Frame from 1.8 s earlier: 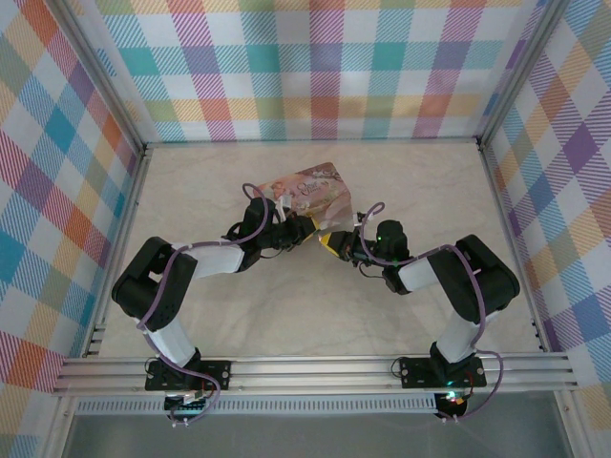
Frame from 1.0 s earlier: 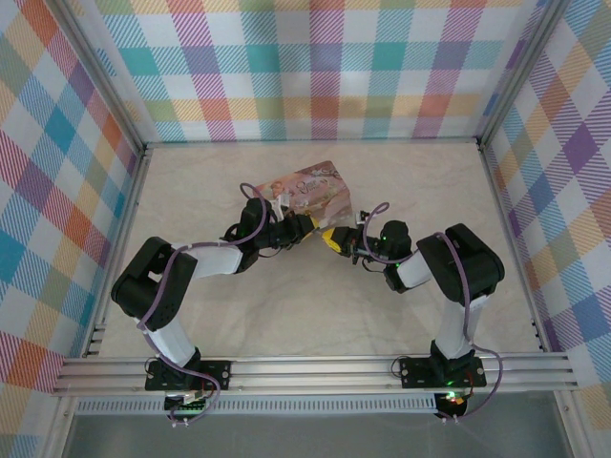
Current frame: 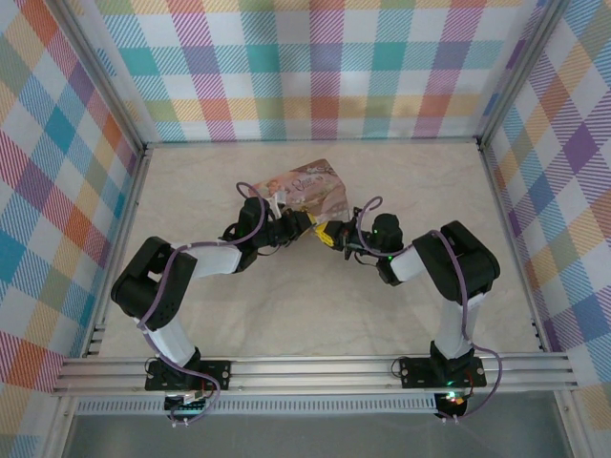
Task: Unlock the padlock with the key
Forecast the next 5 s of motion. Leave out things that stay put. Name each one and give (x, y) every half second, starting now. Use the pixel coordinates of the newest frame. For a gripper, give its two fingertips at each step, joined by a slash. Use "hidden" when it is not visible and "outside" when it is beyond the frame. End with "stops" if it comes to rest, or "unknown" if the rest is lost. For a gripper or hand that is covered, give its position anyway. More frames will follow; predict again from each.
pink illustrated tin box: (301, 204) (300, 203) (307, 212) (309, 216) (310, 218) (312, 219) (314, 220) (314, 220) (313, 220) stops
small blue padlock with key: (314, 226) (312, 225) (319, 242) (319, 250) (317, 254) hidden hidden hidden hidden hidden hidden
robot's left gripper: (315, 223)/(316, 222) (313, 222)/(315, 221) (316, 236)/(318, 235) (317, 248)/(319, 247) (317, 249)/(319, 248) (317, 251)/(319, 251) (317, 252)/(318, 251) (317, 250)/(318, 249) (316, 249)/(317, 248) (314, 251)/(317, 249) (304, 259)/(312, 255)
robot's right gripper: (317, 229)/(317, 229) (316, 228)/(316, 228) (321, 237)/(322, 242) (343, 248)/(347, 254) (341, 261)/(354, 265) (326, 265)/(341, 262) (320, 269)/(336, 264) (310, 262)/(323, 256) (316, 258)/(316, 258) (315, 259)/(315, 259) (313, 269)/(313, 269)

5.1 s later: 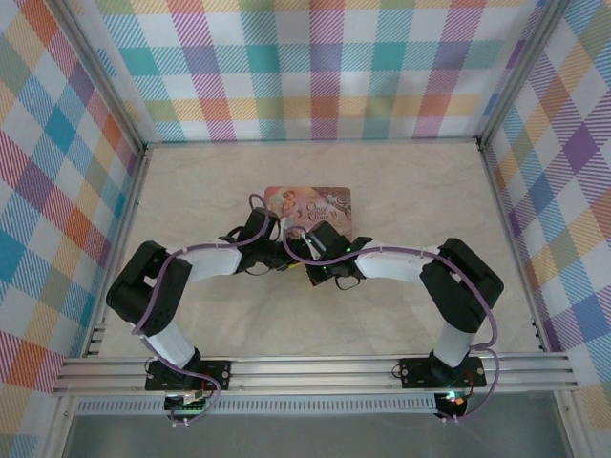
robot's left gripper: (303, 260)/(311, 256) (283, 255)/(294, 249) (253, 247)/(268, 239) (253, 243)/(265, 236) (259, 237)/(265, 234) (258, 237)/(267, 232) (263, 230)/(266, 229) stops
robot's right gripper: (312, 269)/(313, 269) (313, 270)/(313, 270) (316, 270)/(317, 270) (320, 269)/(320, 269) (321, 267)/(321, 267) (323, 266)/(323, 266) (324, 264)/(324, 263) (324, 264)/(324, 263) (322, 269)/(322, 269) stops

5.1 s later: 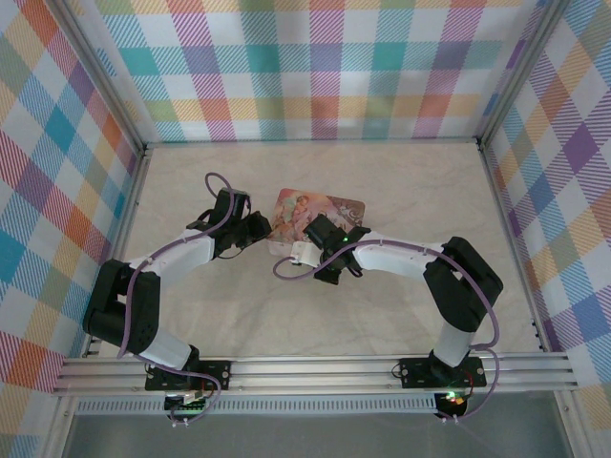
robot's left gripper: (265, 230)/(267, 228) (265, 230)/(267, 228) (265, 230)/(267, 228) (258, 232)/(270, 225) (262, 238)/(275, 231) (277, 267)/(291, 262) (289, 274)/(304, 271) (290, 273)/(305, 270) (284, 267)/(299, 264) (239, 256)/(269, 246) (186, 237)/(221, 227)
robot's right gripper: (319, 268)/(319, 268) (319, 267)/(319, 266) (313, 267)/(313, 267) (311, 263)/(311, 263) (323, 258)/(323, 258) (365, 236)/(365, 236) (404, 249)/(404, 249) (402, 256)/(403, 256) (395, 249)/(406, 248) (386, 229)/(420, 229) (399, 232)/(433, 234)

